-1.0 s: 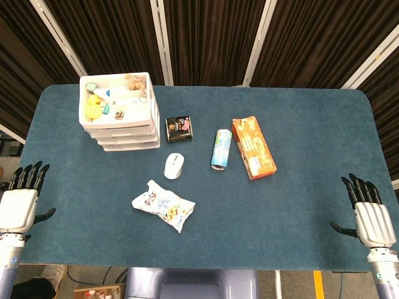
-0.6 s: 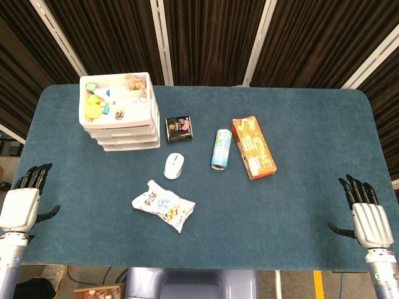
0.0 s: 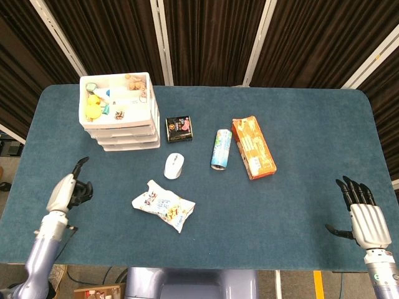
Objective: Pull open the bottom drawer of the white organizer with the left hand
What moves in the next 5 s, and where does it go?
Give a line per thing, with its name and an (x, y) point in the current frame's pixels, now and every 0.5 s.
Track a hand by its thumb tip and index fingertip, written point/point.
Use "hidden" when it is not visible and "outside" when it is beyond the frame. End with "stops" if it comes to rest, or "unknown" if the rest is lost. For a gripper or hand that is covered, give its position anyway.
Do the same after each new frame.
translucent bottom drawer: (130, 132) (130, 132) (130, 132) (131, 132) (133, 135) (132, 138) (132, 138) (132, 138) (132, 139) (133, 146) (133, 152)
left robot hand: (89, 183)/(89, 158) (127, 168)/(123, 148) (132, 162)/(128, 142) (139, 158)/(136, 140) (145, 158)/(144, 142) (145, 171)/(150, 158) (134, 169)/(140, 149) (126, 162)/(130, 142) (126, 160)/(130, 143) (132, 166)/(139, 154) (135, 171)/(142, 162)

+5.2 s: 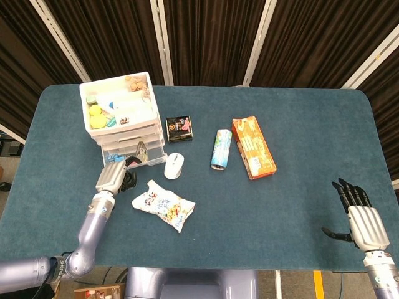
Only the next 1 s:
left robot hand: (134, 172)/(142, 163) (132, 187)/(135, 158) (108, 201)/(108, 159)

